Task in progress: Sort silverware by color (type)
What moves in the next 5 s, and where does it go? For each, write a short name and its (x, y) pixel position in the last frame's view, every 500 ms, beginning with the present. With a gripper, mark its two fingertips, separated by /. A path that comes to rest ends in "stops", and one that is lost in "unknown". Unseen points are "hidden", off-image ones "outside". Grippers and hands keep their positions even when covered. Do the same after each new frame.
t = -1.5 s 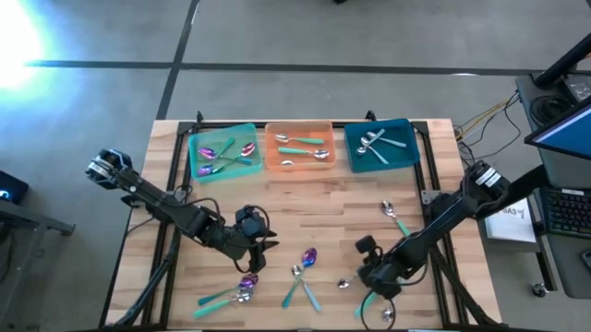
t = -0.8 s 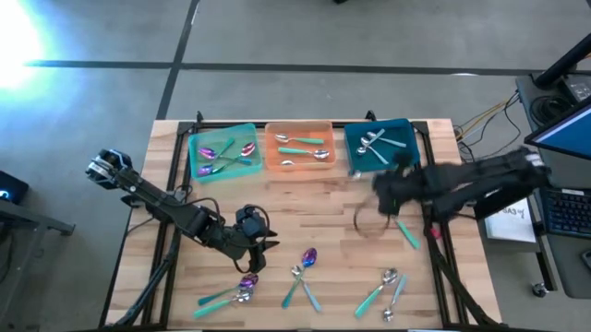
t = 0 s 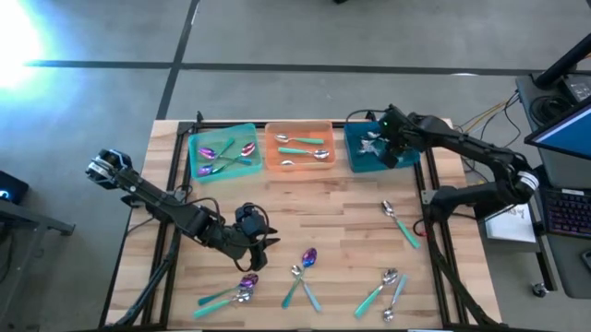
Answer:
silver spoon with mint green handle: (400, 223) (400, 223) (400, 223) (400, 223) (400, 223) (401, 223) (361, 218) (318, 218) (307, 229) stops
robot's left gripper: (277, 233)/(279, 239) (277, 233)/(279, 239) (276, 235)/(277, 241) (275, 235)/(277, 241) (275, 235)/(277, 241) (276, 235)/(277, 241) (292, 242)/(294, 249) (309, 230)/(311, 237) stops
robot's right gripper: (391, 143)/(395, 138) (380, 162)/(384, 157) (387, 199)/(391, 195) (393, 219)/(397, 215) (398, 229)/(402, 225) (399, 229)/(400, 228) (352, 216)/(352, 215) (317, 223)/(317, 221) (305, 232)/(305, 230) stops

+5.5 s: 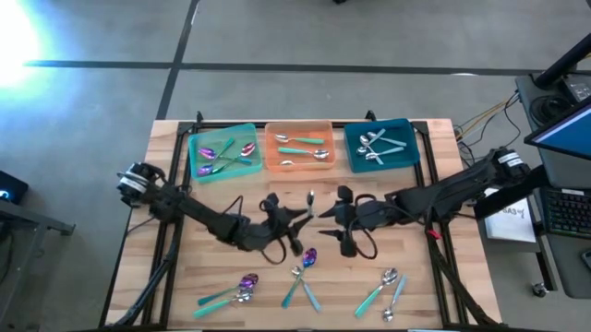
silver spoon with mint green handle: (310, 204) (307, 154) (301, 133) (303, 141) stops
iridescent purple spoon with teal handle: (300, 277) (300, 277) (300, 277) (300, 277) (300, 277) (300, 277) (300, 277) (301, 277) (301, 276) (303, 271) (305, 259)
robot's left gripper: (310, 210)/(312, 213) (308, 163)/(310, 166) (287, 144)/(289, 146) (280, 142)/(287, 150) (291, 164)/(296, 171) (284, 219)/(288, 228) (278, 232)/(282, 242) (277, 235)/(280, 245) (275, 237)/(278, 247) (274, 238)/(278, 248) (276, 247)/(279, 258)
robot's right gripper: (320, 230)/(319, 217) (336, 227)/(338, 217) (342, 225)/(343, 218) (345, 224)/(347, 217) (342, 225)/(343, 218) (324, 246)/(322, 239) (312, 269)/(309, 263) (303, 278)/(299, 272) (304, 278)/(301, 273) (306, 274)/(305, 274) (308, 256)/(308, 256)

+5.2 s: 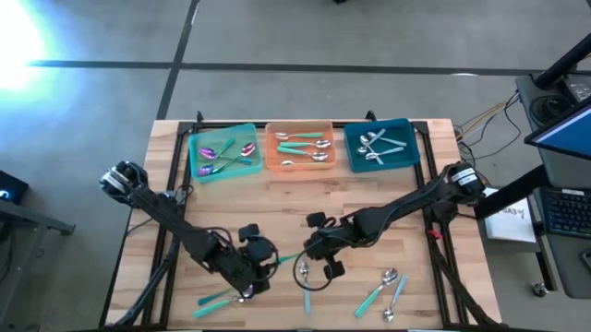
iridescent purple spoon with teal handle: (306, 252) (303, 254) (302, 254) (300, 253) (290, 252) hidden (219, 156) (219, 157) (224, 158) stops
robot's left gripper: (278, 253)/(280, 263) (285, 251)/(287, 263) (284, 255)/(284, 256) (284, 254)/(284, 254) (278, 231)/(278, 231) (242, 175)/(242, 175) (212, 160)/(212, 160) (213, 158)/(216, 160) (252, 168)/(257, 174) (272, 197)/(275, 204) (275, 204)/(277, 212)
robot's right gripper: (309, 253)/(309, 252) (305, 253)/(305, 253) (304, 254)/(304, 254) (303, 254)/(303, 254) (314, 254)/(312, 247) (342, 242)/(342, 236) (352, 245)/(352, 240) (354, 249)/(354, 244) (376, 258)/(376, 253) (390, 289)/(391, 284) (402, 302)/(399, 296)

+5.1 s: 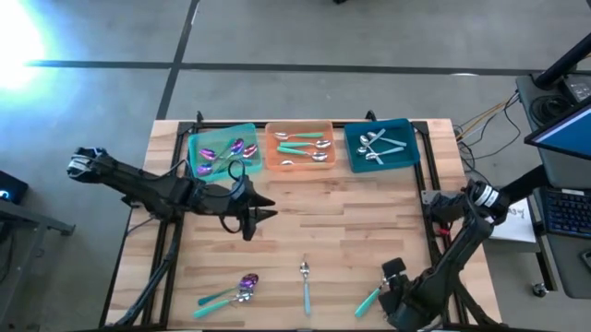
small silver spoon with light blue handle: hidden hidden hidden (395, 299) (393, 297) (392, 298) (391, 297) (390, 296) (391, 303) (390, 264) (387, 196)
robot's right gripper: (401, 300)/(398, 294) (400, 301)/(397, 296) (400, 308)/(397, 303) (402, 308)/(398, 303) (395, 302)/(392, 297) (394, 305)/(391, 301) (391, 304)/(387, 299) (390, 300)/(388, 295) (394, 308)/(394, 307) (373, 283)/(373, 282) (375, 167)/(375, 166)

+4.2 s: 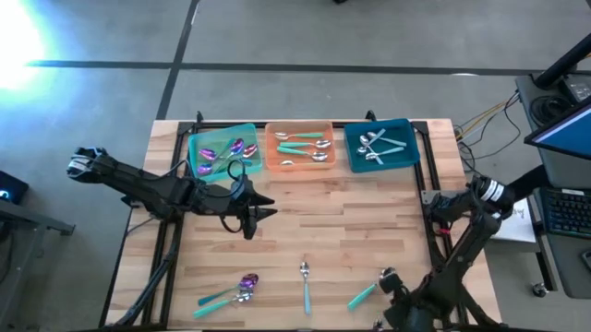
small silver spoon with light blue handle: (392, 310) (389, 241) (386, 173) (381, 130) (383, 139) (387, 143) stops
robot's left gripper: (275, 203)/(277, 210) (275, 203)/(277, 210) (275, 203)/(276, 211) (274, 199)/(276, 207) (274, 199)/(276, 207) (273, 201)/(275, 209) (275, 210)/(277, 218) (271, 250)/(273, 258) (229, 292)/(232, 300) (212, 302)/(216, 309) (211, 302)/(216, 309)
robot's right gripper: (397, 319)/(396, 318) (367, 250)/(367, 249) (386, 141)/(386, 141) (378, 130)/(379, 130) (377, 138)/(379, 135) (364, 180)/(365, 177) (364, 230)/(364, 226) (373, 261)/(372, 257) (370, 265)/(369, 260) stops

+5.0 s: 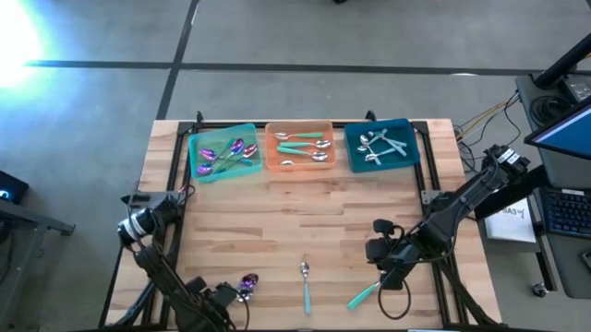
silver spoon with mint green handle: (223, 303) (241, 287) (259, 271) (279, 255) (305, 236) (308, 238) (311, 237) (311, 220) (310, 175) (309, 144) (299, 146)
robot's left gripper: (212, 302)/(217, 309) (214, 306)/(218, 311) (232, 302)/(233, 303) (282, 257)/(283, 259) (305, 238)/(307, 240) (308, 241)/(310, 242) (310, 239)/(311, 241) (309, 238)/(315, 246) (302, 238)/(309, 246) (296, 237)/(302, 245) (274, 238)/(279, 246)
robot's right gripper: (369, 264)/(368, 260) (369, 264)/(368, 260) (366, 265)/(366, 261) (334, 268)/(333, 260) (313, 260)/(312, 249) (308, 253)/(307, 242) (306, 245)/(306, 241) (303, 225)/(304, 223) (307, 168)/(308, 166) (316, 143)/(316, 142) (311, 147)/(315, 142)

